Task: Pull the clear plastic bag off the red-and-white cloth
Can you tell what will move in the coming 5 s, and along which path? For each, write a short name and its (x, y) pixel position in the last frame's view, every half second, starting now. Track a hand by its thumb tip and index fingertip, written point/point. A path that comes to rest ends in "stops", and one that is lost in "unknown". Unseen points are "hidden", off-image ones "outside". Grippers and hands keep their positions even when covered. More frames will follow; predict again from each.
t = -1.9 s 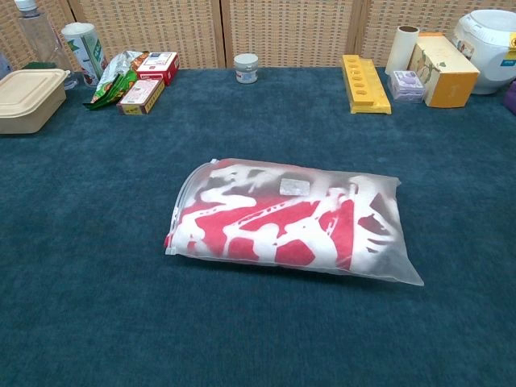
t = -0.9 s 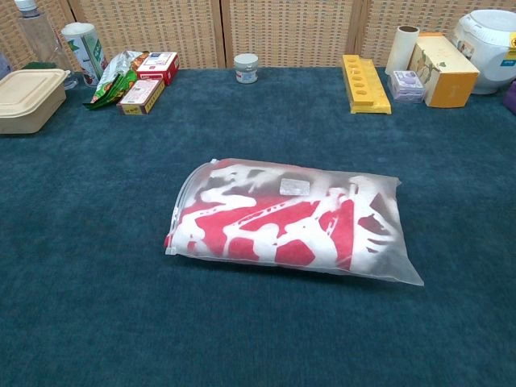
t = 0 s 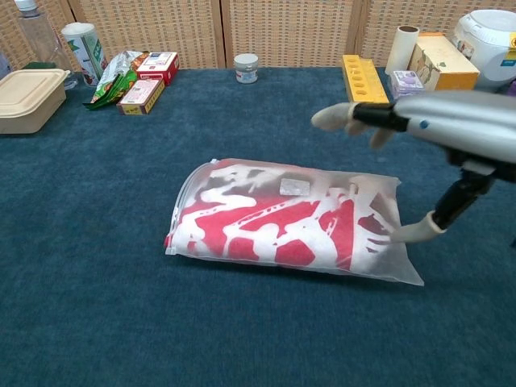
clear plastic bag: (292, 219) (292, 219) (285, 207) (285, 209) (285, 213) (284, 208) (288, 186) (287, 175) (283, 179) (278, 185) (273, 188)
red-and-white cloth: (282, 218) (282, 218) (276, 210) (275, 213) (276, 216) (278, 209) (282, 184) (281, 173) (277, 177) (272, 183) (266, 185)
left robot hand: outside outside outside outside outside outside outside (23, 94)/(44, 61) (70, 110)/(92, 82) (119, 131)/(141, 106) (142, 142)/(164, 113)
right robot hand: (391, 237)/(312, 120) (334, 259)/(259, 159) (349, 210)/(281, 127) (343, 210)/(264, 142) (332, 216)/(251, 158) (309, 215)/(251, 169) (302, 202)/(265, 157) (303, 196)/(271, 147) (301, 200)/(269, 148) (298, 207)/(266, 154) (293, 211)/(262, 156)

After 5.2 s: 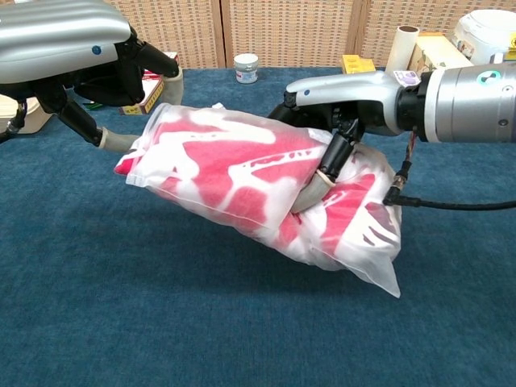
clear plastic bag: (271, 188) (269, 186) (268, 184) (269, 183) (272, 182) (271, 179) (271, 170) (278, 160) (288, 148) (296, 143) (308, 156)
red-and-white cloth: (264, 185) (263, 183) (262, 181) (263, 180) (267, 179) (266, 176) (266, 167) (273, 157) (283, 145) (291, 141) (304, 154)
left robot hand: (150, 145)/(172, 114) (153, 150)/(177, 119) (156, 148)/(178, 115) (157, 148)/(179, 111) (150, 152)/(179, 109) (155, 158)/(186, 116) (159, 160)/(193, 121) (173, 155)/(202, 121) (182, 140)/(208, 112) (188, 138)/(208, 113) (197, 152)/(214, 128)
right robot hand: (292, 211)/(261, 156) (290, 208)/(260, 154) (289, 207)/(260, 152) (290, 207)/(261, 152) (293, 206)/(264, 151) (291, 201)/(263, 147) (290, 189)/(264, 137) (296, 172)/(272, 123) (305, 155)/(284, 110) (310, 151)/(294, 108) (318, 164)/(309, 124)

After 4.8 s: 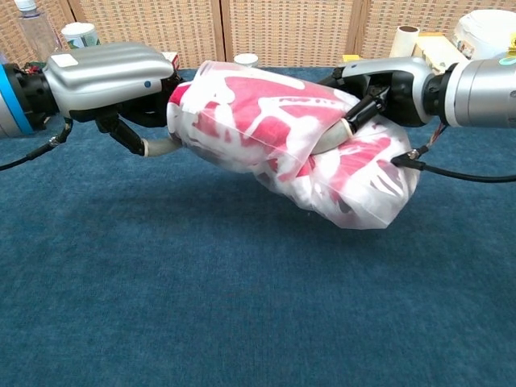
clear plastic bag: (298, 143) (320, 170) (328, 178) (331, 182) (327, 186) (322, 184) (320, 184) (320, 185) (321, 186) (325, 187) (324, 189)
red-and-white cloth: (294, 142) (315, 168) (323, 176) (324, 179) (318, 181) (312, 179) (311, 179) (311, 180) (312, 181) (315, 183) (315, 186)
left robot hand: (184, 141)/(202, 115) (211, 165)/(227, 143) (226, 168)/(245, 147) (228, 165)/(246, 145) (223, 162)/(242, 143) (219, 158)/(239, 139) (218, 158)/(238, 140) (219, 159)/(239, 140) (222, 160)/(242, 140) stops
right robot hand: (310, 153)/(298, 111) (329, 177)/(321, 138) (341, 177)/(327, 113) (396, 143)/(373, 66) (445, 145)/(404, 73) (471, 189)/(414, 125) (463, 234)/(400, 174) (443, 251)/(381, 196) (422, 254)/(365, 209) (405, 249)/(358, 221) (397, 250)/(359, 231)

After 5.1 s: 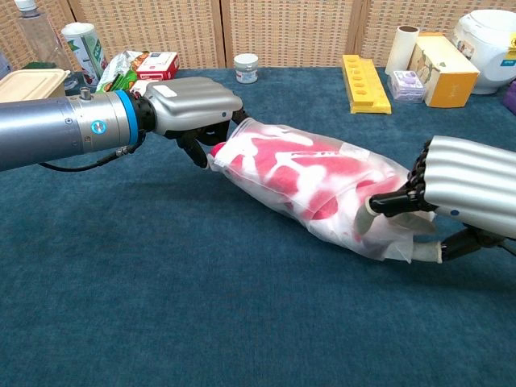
clear plastic bag: (324, 189) (320, 193) (321, 193) (331, 186) (355, 185) (389, 177) (384, 178) (383, 181) (379, 185) stops
red-and-white cloth: (314, 186) (310, 188) (297, 185) (276, 167) (239, 148) (211, 144) (206, 160) (210, 167) (202, 187) stops
left robot hand: (225, 162)/(245, 142) (219, 162)/(240, 143) (205, 155)/(226, 137) (182, 139)/(201, 121) (152, 119)/(168, 98) (131, 112)/(148, 96) (111, 135)/(173, 76) (110, 88)/(132, 52) (76, 76)/(91, 38) outside outside
right robot hand: (395, 250)/(360, 233) (384, 250)/(374, 247) (407, 250)/(398, 248) (427, 239)/(419, 237) (456, 223)/(446, 221) (493, 202)/(484, 200) (487, 212)/(433, 168) (479, 203)/(407, 110) (494, 168)/(433, 80) outside outside

